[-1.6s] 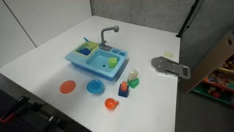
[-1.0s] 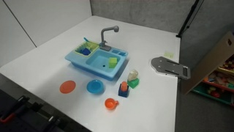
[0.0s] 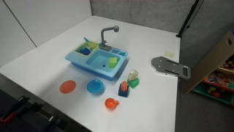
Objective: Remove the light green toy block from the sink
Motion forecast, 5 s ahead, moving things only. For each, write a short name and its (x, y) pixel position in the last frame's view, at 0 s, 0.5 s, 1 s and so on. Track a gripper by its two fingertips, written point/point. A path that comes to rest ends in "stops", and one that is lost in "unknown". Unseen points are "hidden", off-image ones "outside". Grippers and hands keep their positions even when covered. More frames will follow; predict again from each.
gripper: outside (93, 12)/(78, 9) (100, 27)/(87, 23) (106, 40)/(95, 35) (110, 52)/(101, 46) (111, 54)/(103, 48) (113, 56)/(105, 50) (112, 60)/(105, 53) (111, 61)/(106, 53) (112, 64)/(108, 56) (113, 65)/(109, 56)

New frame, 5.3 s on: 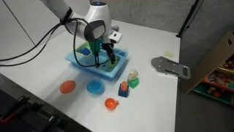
light green toy block: (113, 63) (113, 63) (112, 61) (110, 59) (105, 60) (94, 64) (86, 68) (79, 69) (72, 69) (73, 71) (75, 73)
gripper: (113, 63)/(109, 55) (114, 65)/(110, 57) (113, 65)/(111, 60) (112, 60)/(109, 56) (108, 59)/(104, 55) (97, 65)/(91, 62) (85, 70)/(78, 67) (83, 69)/(76, 67) (75, 69)/(68, 67) (75, 71)/(68, 70) (78, 73)/(72, 71)

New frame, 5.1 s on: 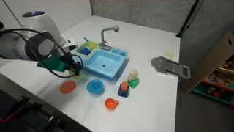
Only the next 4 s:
light green toy block: (76, 73) (77, 75) (78, 78) stops
gripper: (79, 73)/(72, 72) (79, 77)/(73, 75) (80, 77)/(73, 75) (80, 74)/(69, 71) (77, 72)/(65, 68) (76, 65)/(63, 61) (73, 49)/(60, 45) (66, 19)/(50, 16) outside

